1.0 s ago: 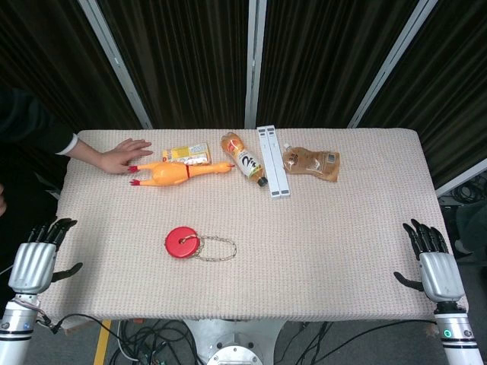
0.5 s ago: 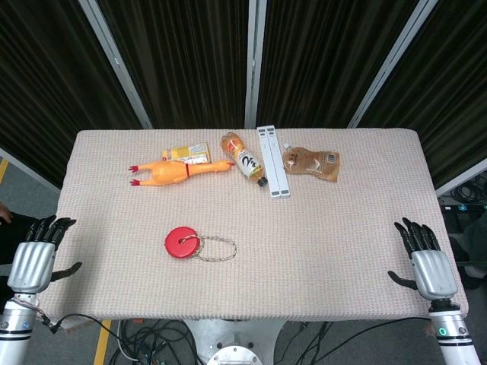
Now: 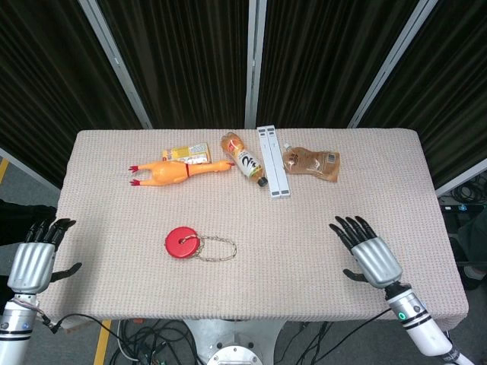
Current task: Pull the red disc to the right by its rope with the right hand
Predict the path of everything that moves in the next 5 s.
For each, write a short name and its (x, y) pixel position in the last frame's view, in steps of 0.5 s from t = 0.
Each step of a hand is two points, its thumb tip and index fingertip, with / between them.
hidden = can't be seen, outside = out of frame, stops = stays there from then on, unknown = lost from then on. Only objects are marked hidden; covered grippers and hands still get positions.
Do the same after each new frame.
red disc: (182, 243) (182, 243) (182, 243) (182, 243) (182, 243) (182, 243) (186, 242) (186, 242) (199, 242) (221, 243) (284, 240)
braided rope loop: (211, 248) (211, 248) (211, 248) (211, 248) (211, 247) (211, 246) (216, 252) (214, 249) (230, 244) (265, 237) (335, 234)
left robot hand: (81, 264)/(75, 221) (77, 264)/(70, 222) (72, 265)/(65, 223) (69, 265)/(61, 223) (68, 265)/(60, 223) (68, 265)/(60, 223) (67, 265)/(59, 224) (68, 265)/(59, 224) (69, 265)/(61, 224) (72, 265)/(64, 224) (75, 265)/(69, 224)
right robot hand: (343, 271)/(330, 224) (291, 270)/(264, 235) (260, 274)/(227, 247) (252, 278)/(220, 254) (250, 276)/(220, 253) (249, 273)/(220, 249) (244, 271)/(217, 249) (242, 260)/(232, 252) (261, 249)/(255, 242) (310, 235)/(306, 229) (384, 233)/(380, 226)

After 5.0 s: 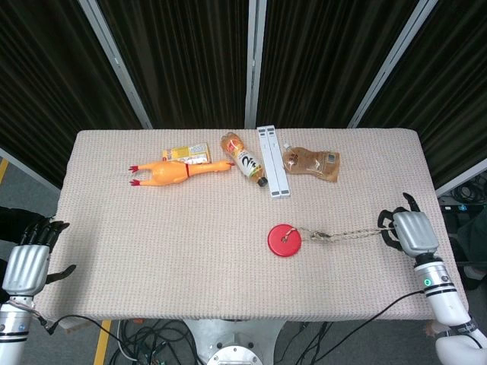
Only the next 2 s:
red disc: (284, 240) (329, 239) (336, 239) stops
braided rope loop: (335, 234) (385, 233) (374, 232) (344, 240) (331, 253)
right robot hand: (384, 233)/(380, 226) (433, 231)/(431, 224) (392, 223)/(389, 216) (339, 228)/(334, 204) (342, 245)/(335, 195)

